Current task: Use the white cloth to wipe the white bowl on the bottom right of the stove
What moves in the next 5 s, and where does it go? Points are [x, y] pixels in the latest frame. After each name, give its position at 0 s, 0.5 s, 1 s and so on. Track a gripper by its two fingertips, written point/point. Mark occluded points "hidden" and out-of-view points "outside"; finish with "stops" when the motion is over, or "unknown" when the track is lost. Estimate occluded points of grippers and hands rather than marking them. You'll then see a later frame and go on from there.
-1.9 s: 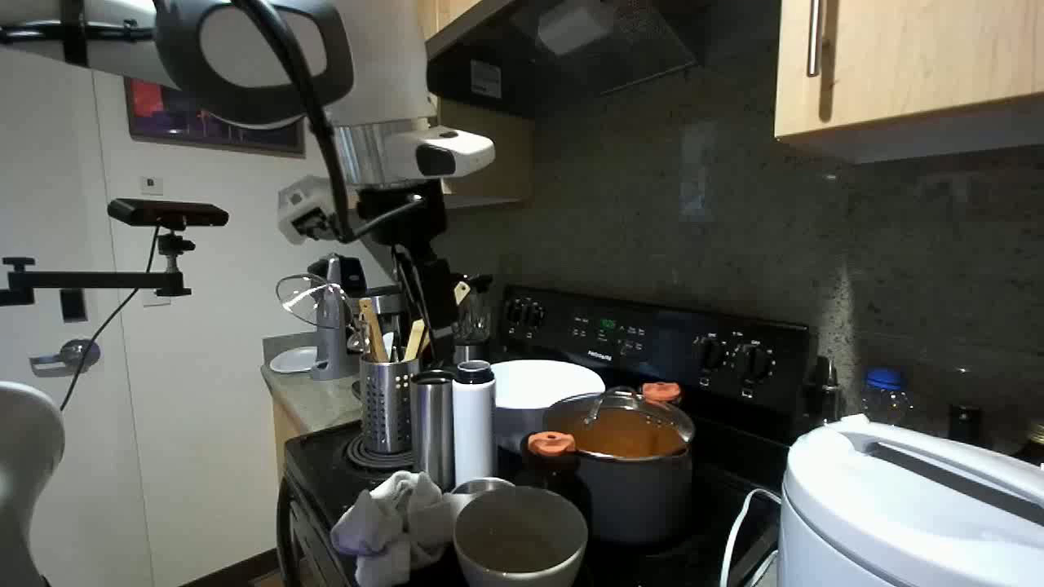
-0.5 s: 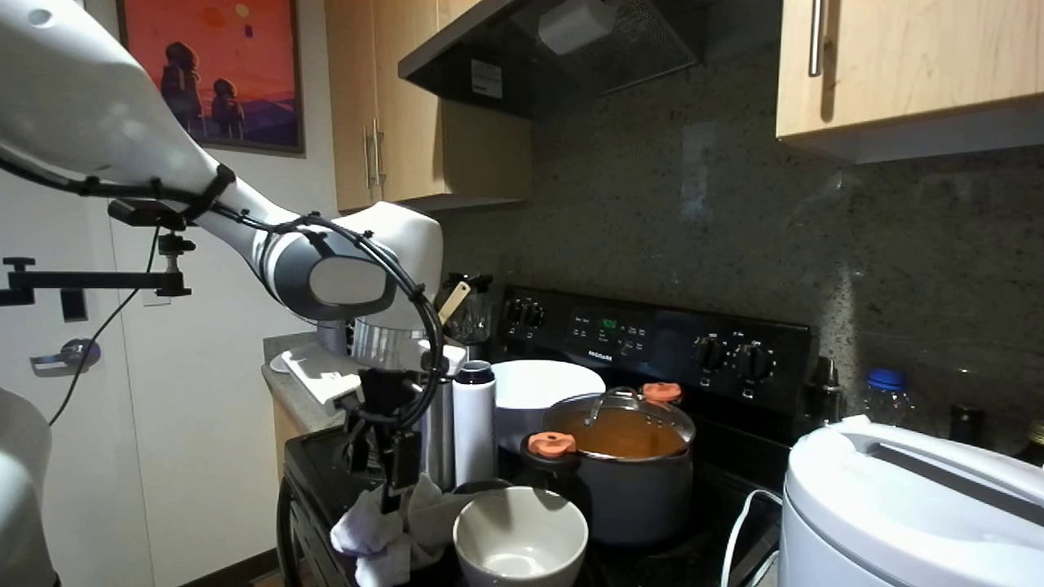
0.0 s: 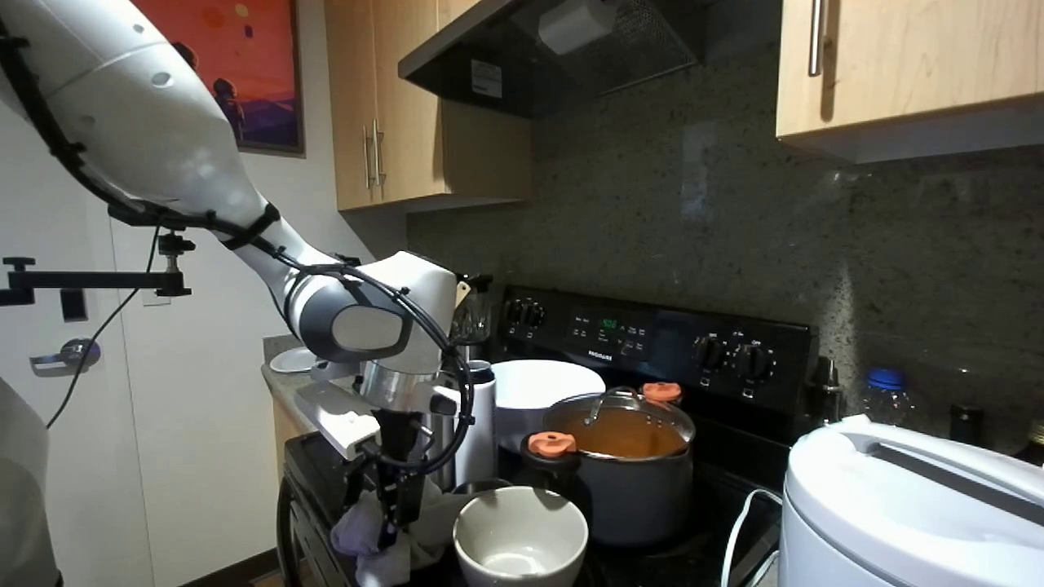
white cloth: [395, 528] [395, 531] [395, 530] [387, 521] [398, 497] [435, 505] [439, 514] [441, 522] [443, 530] stops
gripper: [388, 541]/[353, 503] [375, 550]/[347, 521] [380, 536]/[373, 530] [352, 503]/[350, 501] [401, 426]/[398, 425] [455, 424]/[452, 423] [483, 492]/[481, 491] [506, 533]/[504, 531] [499, 560]/[497, 558] [520, 550]/[518, 549] [521, 562]/[519, 560]

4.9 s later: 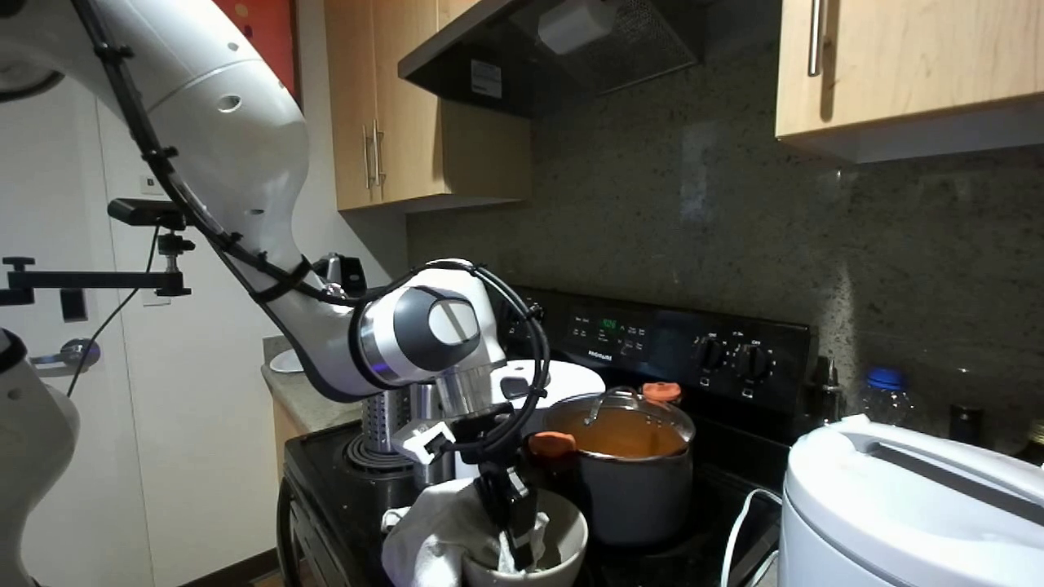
gripper: [525, 561]/[523, 560] [504, 546]/[502, 545] [516, 540]/[514, 538] [515, 550]/[512, 549] [508, 541]/[506, 540] [536, 542]/[533, 541] [544, 556]/[541, 555] [523, 578]/[521, 577] [509, 570]/[507, 568] [521, 542]/[519, 540] [543, 538]/[541, 536]

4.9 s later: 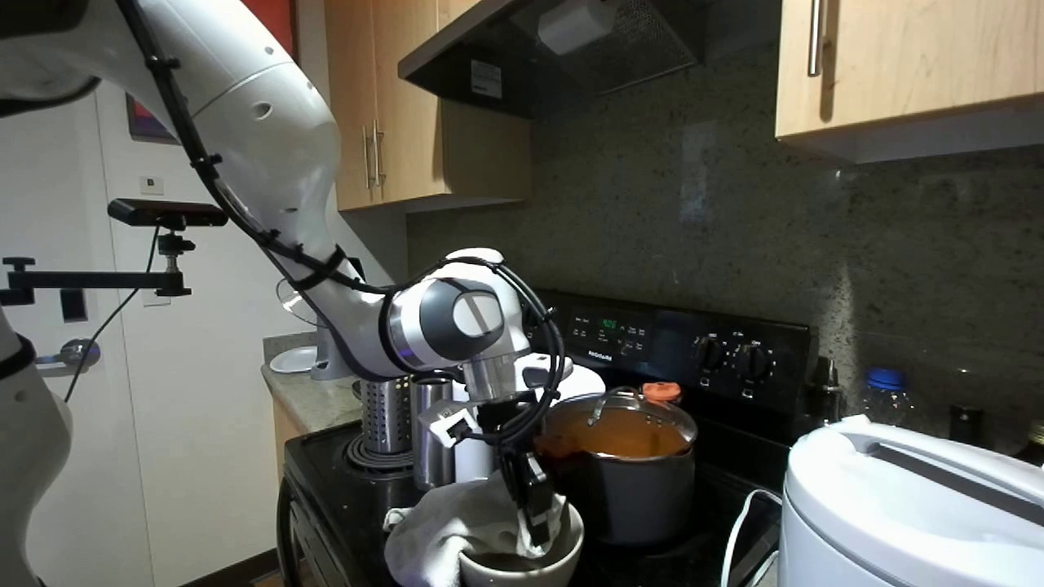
white cloth: [458, 523] [460, 522] [456, 526] [452, 530] [450, 531] [451, 524] [441, 505] [421, 477] [403, 481] [391, 504] [390, 519]
gripper: [541, 538]/[539, 536] [552, 536]/[550, 535] [547, 555]/[545, 553] [515, 570]/[513, 569] [498, 553]/[496, 552] [501, 522]/[499, 521] [459, 442]/[458, 442] [423, 379]/[421, 378] [388, 379]/[386, 378] [395, 432]/[392, 431] [404, 479]/[400, 476]

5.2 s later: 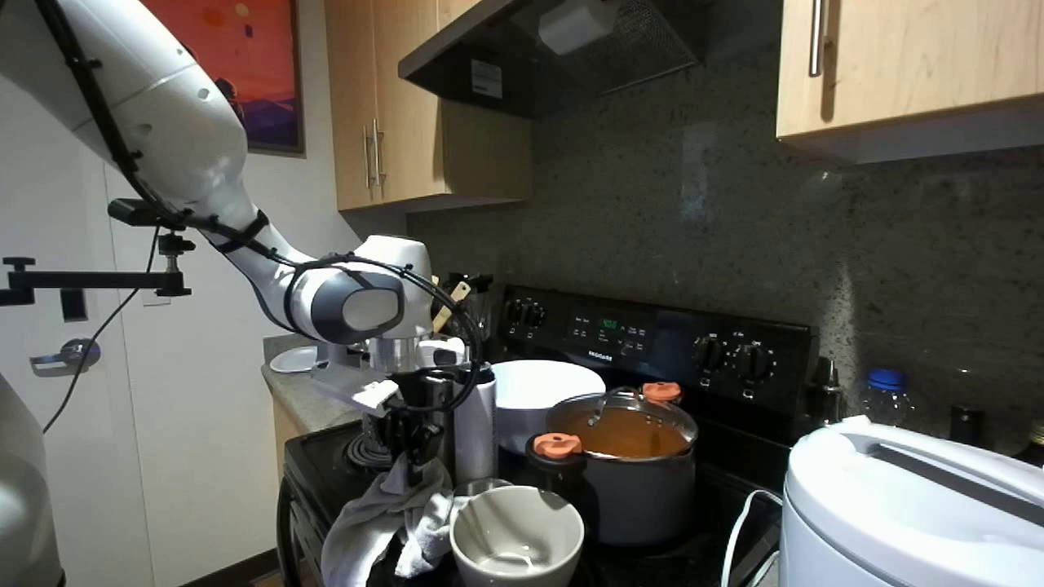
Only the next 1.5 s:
gripper: [415, 481]/[401, 474] [432, 454]/[396, 439] [446, 391]/[406, 381] [467, 319]/[428, 314]

